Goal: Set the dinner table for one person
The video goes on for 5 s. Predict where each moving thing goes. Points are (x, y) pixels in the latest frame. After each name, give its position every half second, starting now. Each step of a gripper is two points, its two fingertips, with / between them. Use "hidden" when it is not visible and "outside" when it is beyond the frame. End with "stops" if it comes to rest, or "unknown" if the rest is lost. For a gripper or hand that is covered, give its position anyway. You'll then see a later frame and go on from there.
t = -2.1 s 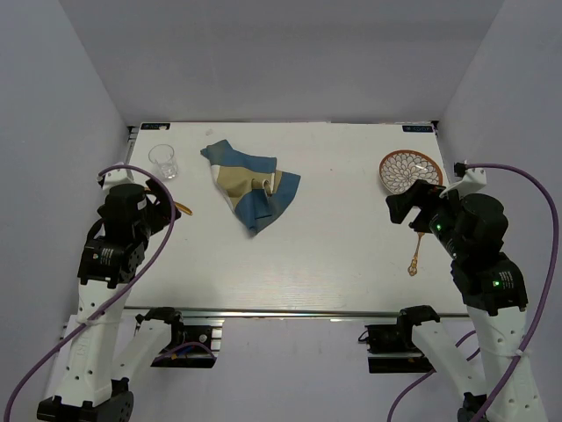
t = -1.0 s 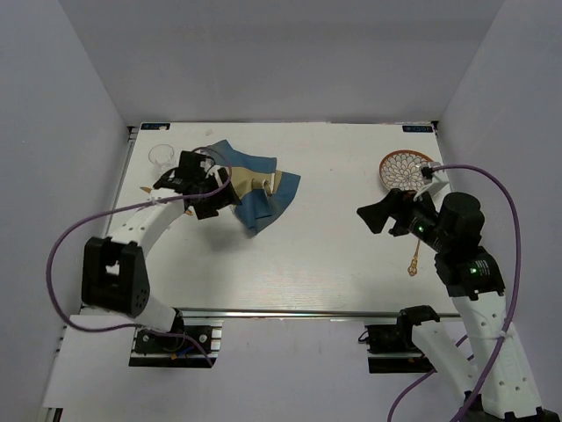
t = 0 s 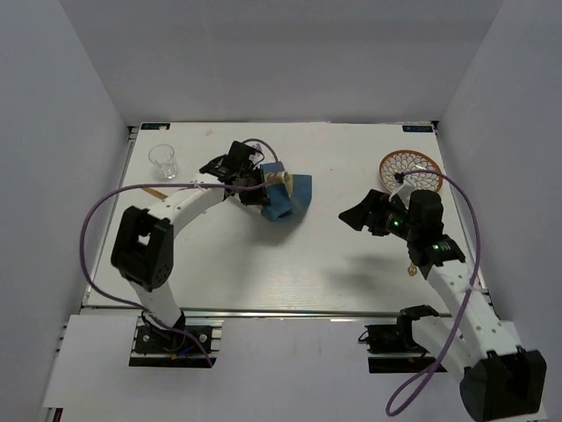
blue and tan placemat: (278, 192) (280, 204) (275, 212) (271, 219) (272, 221) (273, 222) (275, 224) (293, 186) (295, 192) (316, 201) (314, 188)
robot's left gripper: (269, 202)/(269, 202) (237, 231)/(258, 224) (227, 241)/(251, 232) (252, 244)/(278, 243) (264, 256)/(289, 256) (265, 254)/(282, 253) (274, 248)/(274, 248) (249, 166)/(249, 166) (246, 181)/(246, 181) (274, 167)/(274, 167) (279, 126)/(279, 126)
robot's right gripper: (340, 214)/(358, 217) (330, 211)/(349, 220) (314, 221)/(331, 226) (321, 220)/(321, 220) (321, 222)/(321, 222) (318, 232)/(318, 232) (318, 231)/(318, 231) (368, 164)/(368, 164) (380, 168)/(380, 168) (382, 173)/(382, 173) (373, 160)/(373, 160)

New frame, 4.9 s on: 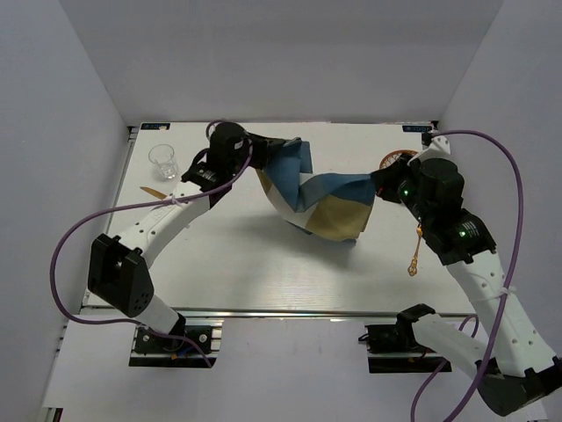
blue and tan placemat: (316, 189) (310, 185) (304, 181) (297, 188) (294, 191) (292, 190) (291, 185) (291, 180) stops
robot's left gripper: (283, 141)/(283, 141) (246, 84)/(246, 84) (247, 156)/(243, 145) (218, 161)/(227, 139) (248, 226)/(272, 215) (249, 213)/(273, 203) (249, 202)/(272, 192) (248, 203)/(271, 193) (246, 192)/(270, 181) (208, 204)/(236, 194) (192, 232)/(221, 225)
robot's right gripper: (374, 173)/(374, 173) (372, 104)/(372, 104) (372, 163)/(377, 164) (360, 178)/(383, 182) (338, 223)/(362, 228) (336, 199)/(359, 202) (334, 190)/(358, 193) (334, 191)/(357, 194) (337, 164)/(361, 169) (365, 187)/(388, 200) (400, 186)/(414, 207)

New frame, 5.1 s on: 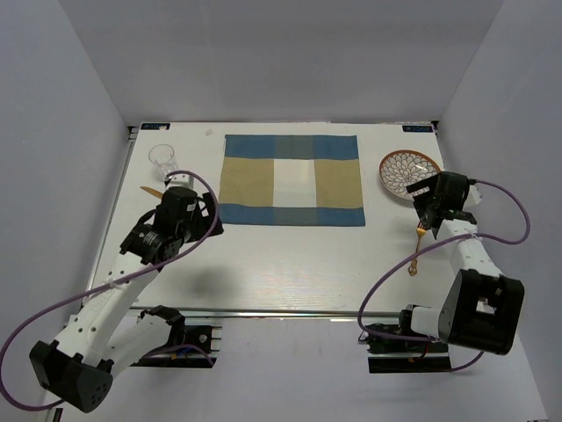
patterned plate: (411, 174) (410, 173) (406, 170) (384, 169) (332, 166) (295, 166) (287, 166) stops
robot's left gripper: (190, 228)/(220, 222) (195, 226)/(224, 222) (197, 226)/(226, 222) (190, 225)/(219, 219) (172, 225)/(201, 213) (174, 227)/(203, 215) (175, 227)/(205, 215) (176, 226)/(205, 215) (184, 225)/(209, 209) (164, 172)/(179, 148) (147, 163)/(158, 142)
robot's right gripper: (409, 189)/(420, 212) (410, 188)/(415, 209) (412, 190)/(412, 190) (394, 187)/(394, 187) (330, 146)/(330, 147) (315, 177)/(315, 177) (308, 179)/(308, 179) (299, 166)/(313, 179) (312, 145)/(332, 153) (308, 188)/(329, 190) (295, 194)/(313, 194)

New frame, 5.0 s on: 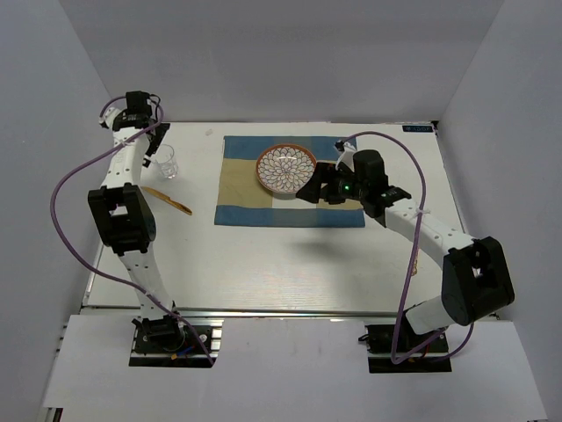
clear drinking glass: (163, 162) (168, 158) (199, 149) (237, 190) (248, 207) (253, 208) (258, 196) (307, 141) (340, 138) (341, 145) (341, 145)
robot's left gripper: (147, 162)/(159, 140) (158, 165)/(158, 165) (179, 147)/(179, 147) (228, 199)/(228, 199) (232, 203)/(232, 203) (242, 204)/(242, 204) (223, 193)/(250, 187) (186, 210)/(217, 203) (183, 224)/(214, 218) (183, 222)/(213, 217) (170, 227)/(200, 217)
robot's right gripper: (297, 194)/(315, 193) (289, 200)/(307, 199) (276, 183)/(299, 180) (265, 184)/(291, 179) (256, 194)/(282, 188) (252, 196)/(269, 192) (265, 199)/(267, 199) (319, 135)/(322, 135) (354, 141)/(356, 141) (338, 136)/(360, 141) (347, 109)/(372, 113)

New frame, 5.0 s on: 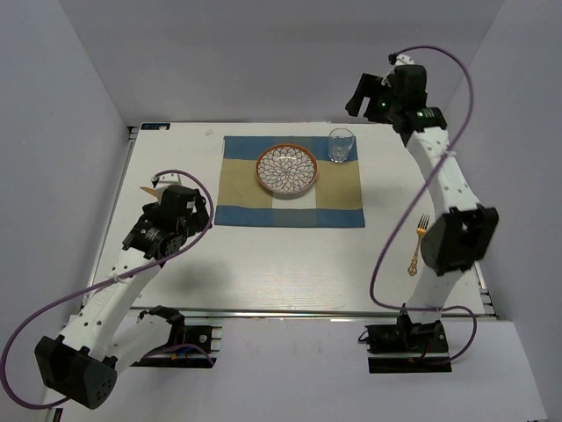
gold knife: (166, 200) (166, 200) (166, 200) (165, 201) (164, 204) (182, 178) (293, 177) (332, 187) (338, 191) stops
robot's left gripper: (171, 227)/(201, 217) (180, 215)/(198, 195) (166, 210)/(178, 191) (168, 216)/(175, 204) (170, 214)/(172, 210) (180, 195)/(182, 192) (294, 184)/(298, 183) (333, 199)/(337, 198) (338, 200)/(341, 198) (339, 201)/(342, 200) (336, 201)/(348, 196)
robot's right gripper: (347, 108)/(372, 113) (332, 199)/(355, 201) (338, 214)/(360, 213) (337, 217)/(359, 215) (339, 218)/(360, 215) (340, 215)/(362, 213) (357, 199)/(380, 197) (366, 207)/(390, 203) (368, 213)/(392, 209) stops

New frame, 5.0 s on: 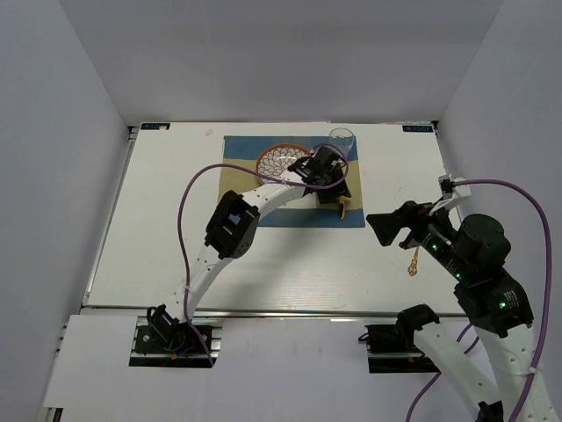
gold fork: (419, 244) (419, 244) (419, 244) (419, 244) (418, 244) (413, 242) (403, 234) (399, 236) (394, 235) (342, 212) (281, 200)
robot's left gripper: (336, 201)/(349, 195) (313, 202)/(338, 194) (235, 239)/(264, 235) (218, 240)/(247, 236) (226, 241)/(255, 239) (226, 240)/(255, 238) (223, 240)/(252, 238) (220, 236)/(250, 234) (210, 226)/(241, 225) (198, 212)/(230, 209) (187, 216)/(220, 211)
robot's right gripper: (368, 214)/(393, 210) (376, 207)/(403, 216) (394, 215)/(418, 229) (402, 224)/(425, 238) (409, 232)/(426, 243) (409, 235)/(415, 239) (403, 233)/(403, 233) (402, 237)/(402, 237) (394, 233)/(394, 233) (333, 188)/(333, 188) (259, 176)/(259, 176)

